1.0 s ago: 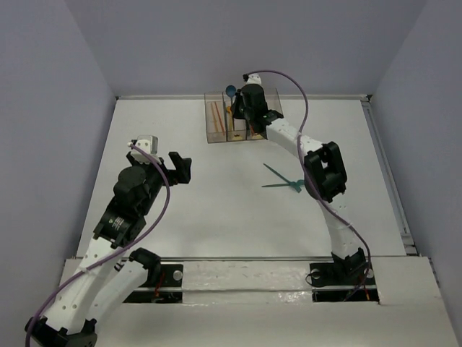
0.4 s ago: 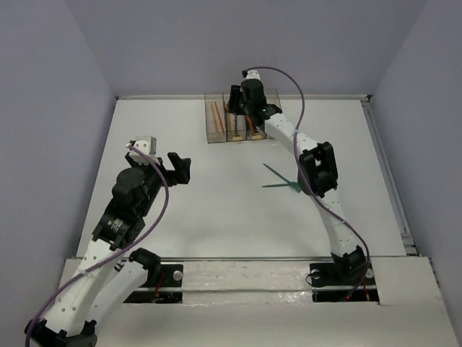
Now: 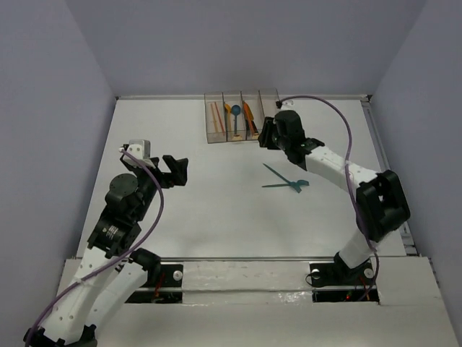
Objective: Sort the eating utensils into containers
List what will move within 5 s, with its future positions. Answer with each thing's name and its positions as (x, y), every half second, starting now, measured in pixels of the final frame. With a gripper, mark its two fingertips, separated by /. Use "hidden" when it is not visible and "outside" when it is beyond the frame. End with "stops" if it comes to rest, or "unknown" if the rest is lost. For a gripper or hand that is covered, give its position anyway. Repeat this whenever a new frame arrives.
teal fork: (284, 179) (284, 179) (284, 179) (293, 174) (295, 173) (295, 173) (293, 161) (282, 124) (272, 109) (273, 115) (274, 116)
left gripper: (188, 159)/(165, 156) (186, 160)/(162, 158) (186, 160)/(161, 158) (186, 160)/(161, 158) (186, 159)/(162, 157) (186, 159)/(162, 157) (186, 159)/(162, 157) (187, 159)/(163, 156) (187, 159)/(163, 156) (184, 160)/(159, 159) (181, 161)/(154, 160)
right gripper: (259, 142)/(270, 145) (272, 176)/(282, 178) (268, 176)/(280, 177) (272, 172)/(284, 173) (280, 167)/(291, 168) (289, 171)/(296, 171) (290, 161)/(295, 161) (281, 125)/(284, 126) (272, 113)/(277, 114) (276, 124)/(286, 125) (282, 163)/(295, 166)

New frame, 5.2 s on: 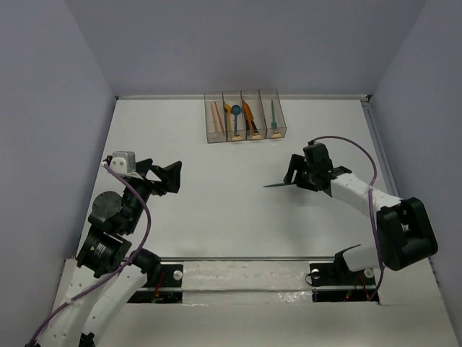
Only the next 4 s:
teal fork: (289, 183) (287, 178) (282, 172) (282, 171) (282, 151) (276, 111) (272, 107) (269, 115) (269, 115)
right gripper: (284, 181)/(298, 185) (279, 176)/(291, 178) (277, 174)/(286, 175) (279, 178)/(285, 178) (280, 157)/(285, 157) (274, 116)/(278, 116) (272, 107)/(281, 108) (273, 110)/(288, 111) (302, 155)/(324, 152)

